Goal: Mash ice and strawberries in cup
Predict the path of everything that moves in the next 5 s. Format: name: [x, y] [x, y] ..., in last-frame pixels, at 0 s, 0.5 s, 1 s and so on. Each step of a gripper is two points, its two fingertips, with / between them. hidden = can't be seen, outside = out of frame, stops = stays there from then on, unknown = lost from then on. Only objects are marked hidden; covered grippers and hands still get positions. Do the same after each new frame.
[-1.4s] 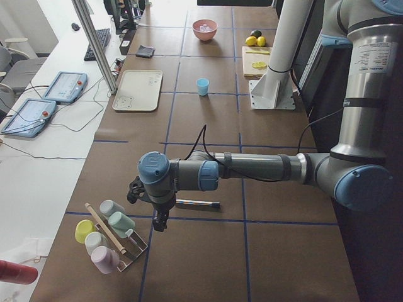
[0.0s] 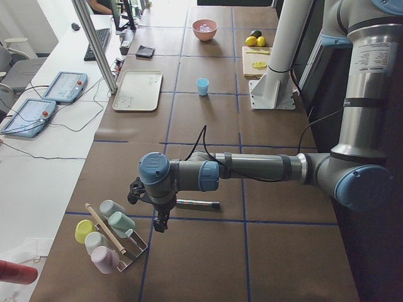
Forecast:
robot's right gripper: outside outside [200, 4]/outside [203, 14]/[204, 9] [205, 21]/[206, 15] [207, 25]/[208, 20] [208, 27]/[208, 22] [209, 29]/[209, 24] [210, 31]/[210, 26] stops

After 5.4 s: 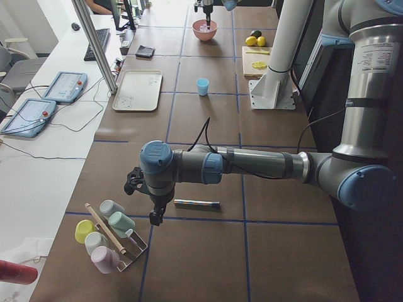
clear ice cube: [208, 28] [206, 18] [198, 24] [196, 40] [196, 58] [196, 76] [198, 81] [200, 81] [202, 82] hidden hidden
robot's left gripper: [161, 221]/[170, 199] [160, 219]/[169, 197] [160, 219]/[169, 196] [159, 216]/[169, 193] [160, 216]/[170, 193] [162, 217]/[171, 194] [162, 216]/[171, 194] [162, 215]/[171, 193] stops
robot's right gripper: [209, 28]/[209, 27] [208, 17]/[208, 16] [197, 20]/[198, 19] [195, 41]/[196, 39] [193, 65]/[194, 63] [195, 79]/[196, 77] [197, 80]/[198, 78] [200, 81]/[201, 78] [202, 82]/[202, 79] [202, 82]/[203, 77] [202, 82]/[204, 73]

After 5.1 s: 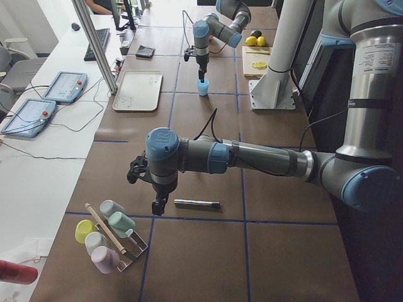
robot's left gripper: [162, 212]/[171, 190] [162, 212]/[171, 189] [163, 212]/[172, 189] [162, 208]/[171, 186] [168, 205]/[177, 183] [170, 204]/[178, 182] [171, 204]/[178, 182] [173, 200]/[179, 178] stops
robot's right gripper: [202, 82]/[204, 72] [201, 77]/[203, 68] [203, 51]/[205, 44] [208, 30]/[209, 23] [211, 16]/[210, 9] [210, 17]/[208, 11] [210, 19]/[208, 14] [210, 21]/[208, 15] [208, 22]/[206, 17] [207, 24]/[206, 19] [207, 25]/[206, 20]

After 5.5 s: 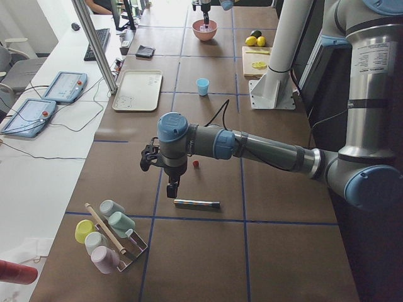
clear ice cube: [205, 29] [205, 29] [206, 29] [206, 26] [207, 21] [205, 25] [203, 31] [202, 41] [202, 58] [203, 75] [202, 79]
robot's left gripper: [174, 196]/[179, 175] [174, 196]/[179, 175] [174, 195]/[179, 174] [174, 194]/[179, 173] [174, 193]/[179, 172] [176, 191]/[181, 171] [179, 185]/[183, 166] [179, 177]/[183, 158] [179, 170]/[183, 152] stops
robot's right gripper: [206, 27]/[205, 22] [206, 28]/[204, 23] [206, 27]/[205, 23] [206, 27]/[205, 24] [207, 21]/[207, 20] [203, 16]/[203, 14] [200, 20]/[200, 19] [203, 41]/[204, 40] [204, 65]/[204, 63] [203, 77]/[203, 74] [201, 79]/[202, 77]

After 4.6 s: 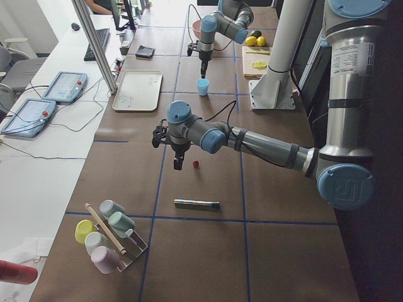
robot's right gripper: [202, 77]/[203, 75] [201, 79]/[202, 77] [201, 80]/[202, 77] [201, 82]/[203, 74] [200, 79]/[203, 70] [201, 56]/[203, 49] [202, 32]/[202, 25] [203, 23]/[202, 17] [203, 26]/[202, 20] [203, 28]/[202, 22] [203, 29]/[202, 24]

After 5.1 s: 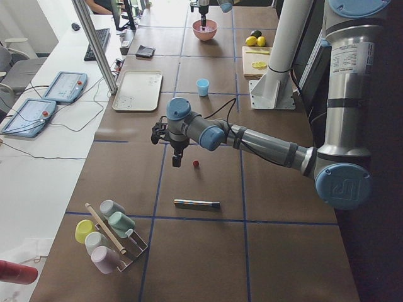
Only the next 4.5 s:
clear ice cube: [203, 30] [203, 30] [201, 27] [198, 23] [196, 22] [198, 42] [201, 61] [204, 79] stops
robot's right gripper: [203, 29]/[202, 24] [202, 29]/[202, 25] [201, 25]/[201, 24] [199, 17]/[199, 16] [195, 27]/[195, 26] [200, 59]/[200, 57] [203, 75]/[203, 73] [203, 79]/[203, 76] stops

